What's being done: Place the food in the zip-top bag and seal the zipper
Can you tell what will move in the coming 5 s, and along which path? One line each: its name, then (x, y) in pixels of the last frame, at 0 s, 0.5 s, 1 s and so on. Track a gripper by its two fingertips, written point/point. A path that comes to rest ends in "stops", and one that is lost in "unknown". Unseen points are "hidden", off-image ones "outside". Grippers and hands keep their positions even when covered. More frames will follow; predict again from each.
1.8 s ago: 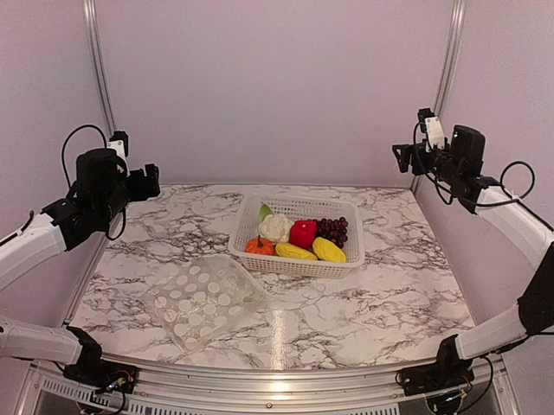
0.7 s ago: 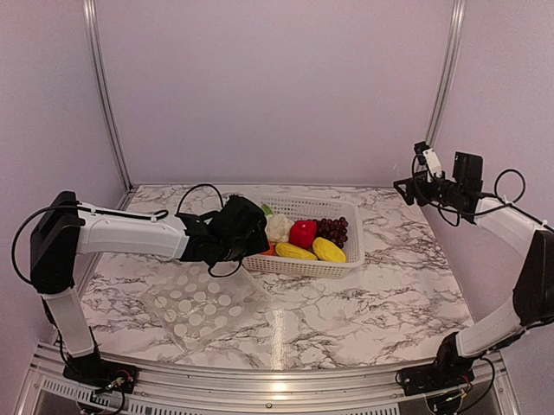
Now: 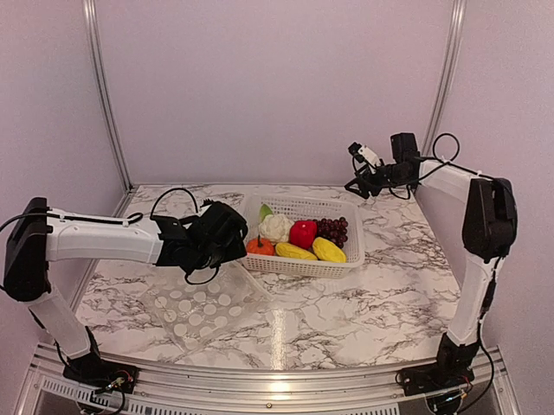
white plastic basket: (297, 235) (297, 235) (318, 247) (328, 251) (336, 259) stops
clear dotted zip-top bag: (203, 300) (203, 300) (203, 300) (203, 300) (203, 300) (203, 300) (203, 300) (203, 300) (204, 300) (204, 301) (202, 256)
red bell pepper: (303, 234) (303, 234) (321, 248) (329, 254) (337, 263) stops
small orange pumpkin: (260, 249) (261, 249) (275, 246) (291, 240) (302, 242) stops
white cauliflower with green leaf: (275, 227) (275, 227) (302, 231) (322, 235) (336, 242) stops
slim yellow corn cob: (295, 252) (295, 252) (305, 263) (309, 263) (313, 269) (311, 274) stops
plump yellow corn cob: (329, 251) (329, 251) (337, 274) (331, 282) (330, 293) stops
bunch of purple grapes: (331, 231) (331, 231) (351, 256) (355, 269) (360, 283) stops
robot's left gripper: (217, 250)/(241, 243) (231, 257)/(254, 249) (246, 244)/(268, 238) (281, 219)/(302, 215) (274, 208)/(300, 208) (197, 244)/(227, 245) (153, 298)/(182, 292) (143, 301)/(172, 291) (137, 278)/(167, 265) (139, 265)/(169, 254) (133, 188)/(165, 176)
robot's right gripper: (346, 188)/(356, 176) (327, 207)/(332, 199) (356, 230)/(360, 222) (376, 256)/(385, 244) (373, 251)/(384, 238) (333, 232)/(341, 213) (252, 261)/(254, 239) (229, 273)/(237, 258) (234, 276)/(244, 265) (239, 282)/(244, 278) (235, 233)/(235, 232)

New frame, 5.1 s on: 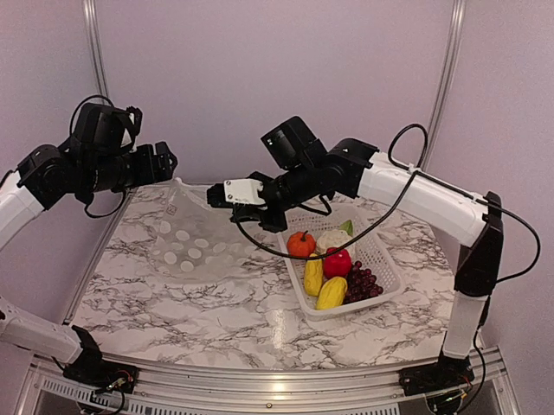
clear dotted zip-top bag: (201, 239) (210, 270) (210, 271) (211, 272) (211, 271) (213, 266) (214, 268) (214, 270) (214, 271) (214, 266) (212, 243)
robot's left gripper: (143, 170)/(176, 162) (180, 180)/(206, 186) (196, 222)/(216, 234) (210, 232)/(222, 239) (213, 232)/(226, 241) (209, 227)/(209, 227) (192, 212)/(209, 219) (210, 227)/(228, 236) (213, 225)/(230, 235) (215, 231)/(222, 236) (208, 210)/(208, 210)
robot's right gripper: (233, 222)/(233, 222) (235, 258)/(235, 257) (237, 258)/(237, 258) (238, 258)/(238, 258) (238, 259)/(238, 259) (241, 256)/(240, 254) (245, 259)/(244, 256) (246, 258)/(244, 256) (246, 258)/(244, 256) (246, 259)/(244, 256) (248, 259)/(244, 252)

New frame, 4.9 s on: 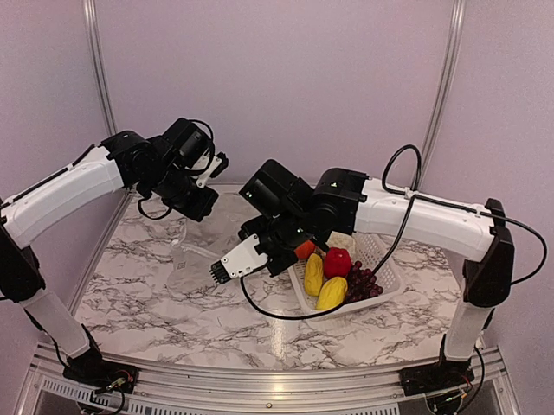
clear dotted zip-top bag: (212, 244) (208, 235) (214, 236) (222, 243) (223, 241) (228, 240) (235, 239) (235, 234) (236, 234) (239, 237) (239, 239)
red bell pepper: (337, 264) (337, 264) (337, 264) (338, 263) (339, 259) (303, 223) (267, 199) (258, 210) (230, 261) (233, 275) (233, 277)
robot's left gripper: (209, 213)/(209, 213) (199, 199)/(199, 199) (212, 219)/(212, 219) (224, 223)/(224, 223) (224, 221)/(224, 221) (229, 220)/(229, 220) (237, 216)/(237, 216) (239, 207)/(239, 207) (236, 208)/(236, 208) (237, 210)/(237, 210) (231, 214)/(237, 216)
robot's right gripper: (247, 260)/(246, 258) (282, 216)/(280, 190) (330, 248)/(338, 228) (329, 264)/(340, 241) (333, 261)/(338, 249) (312, 201)/(315, 187) (269, 196)/(267, 182) (262, 210)/(263, 196) (254, 231)/(253, 205) (260, 253)/(253, 225) (253, 249)/(251, 244)

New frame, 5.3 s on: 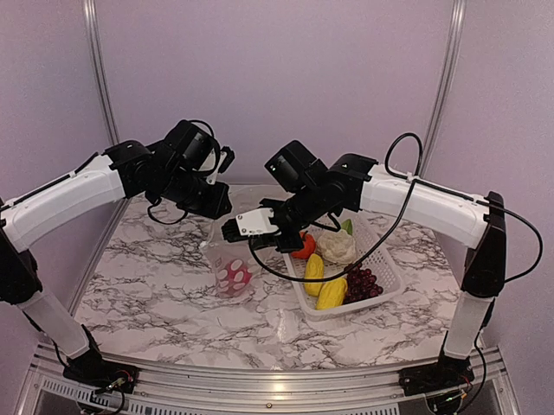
clear dotted zip-top bag: (240, 240) (239, 233) (241, 231) (243, 231) (242, 232) (242, 232) (244, 231) stops
red bell pepper: (233, 278) (230, 271) (232, 269) (233, 270) (232, 270) (232, 269) (233, 269) (234, 268) (236, 267) (231, 267) (230, 266)
small orange pumpkin: (300, 246) (300, 246) (300, 246) (300, 246) (300, 246) (301, 241) (305, 193) (284, 188) (257, 207) (250, 247) (247, 250)
robot's left gripper: (226, 209)/(230, 210) (230, 202)/(230, 202) (235, 209)/(235, 209) (236, 206)/(236, 206) (234, 208)/(234, 208) (235, 206)/(235, 206) (236, 205)/(236, 205) (240, 205)/(240, 205) (240, 204)/(240, 204) stops
robot's right gripper: (253, 250)/(251, 245) (261, 245)/(256, 223) (319, 221)/(323, 204) (312, 248)/(320, 229) (301, 252)/(313, 232) (297, 252)/(305, 237) (305, 218)/(314, 202) (268, 185)/(273, 165) (257, 217)/(261, 195) (260, 213)/(265, 185) (261, 249)/(256, 231)

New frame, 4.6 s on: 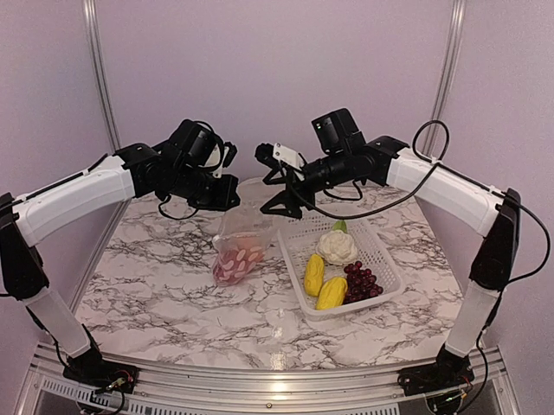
white cauliflower with green leaf: (337, 246) (337, 246) (337, 246) (337, 246) (337, 246) (337, 246) (337, 246) (337, 245) (334, 230) (312, 185) (281, 190)
robot's right gripper: (262, 212)/(265, 184) (258, 251)/(256, 241) (258, 245)/(257, 245) (254, 239)/(254, 239) (285, 228)/(283, 211) (335, 241)/(343, 220) (331, 260)/(339, 229) (333, 266)/(341, 234) (336, 247)/(342, 230) (316, 192)/(323, 178) (277, 202)/(276, 183)

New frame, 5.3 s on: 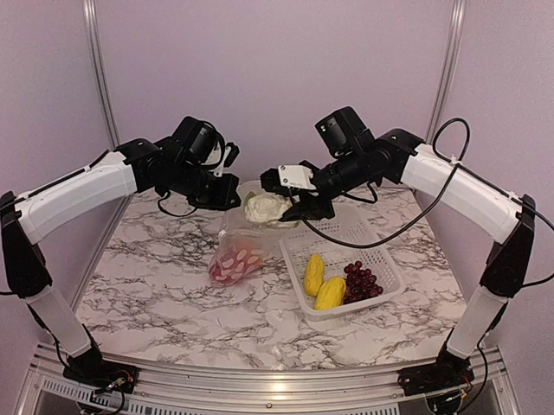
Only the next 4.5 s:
clear dotted zip-top bag: (248, 234) (246, 245) (247, 243) (243, 237) (242, 239) (238, 240) stops
red bell pepper: (226, 268) (222, 262) (223, 266) (218, 262) (217, 261) (218, 263) stops
white cauliflower with green leaf: (269, 210) (259, 239) (257, 254) (252, 255) (250, 254) (248, 257) (246, 262) stops
robot's left gripper: (239, 204)/(239, 204) (248, 206)/(248, 206) (245, 204)/(245, 204) (240, 201)/(240, 201) (239, 203)/(239, 203) (229, 209)/(230, 209) (223, 209)/(223, 209) stops
robot's right gripper: (280, 220)/(276, 201) (274, 248)/(263, 224) (272, 235)/(262, 200) (287, 272)/(274, 247) (262, 269)/(262, 269) (253, 248)/(253, 248) (258, 247)/(257, 244) (303, 246)/(299, 228) (316, 252)/(322, 238) (308, 263)/(324, 251)

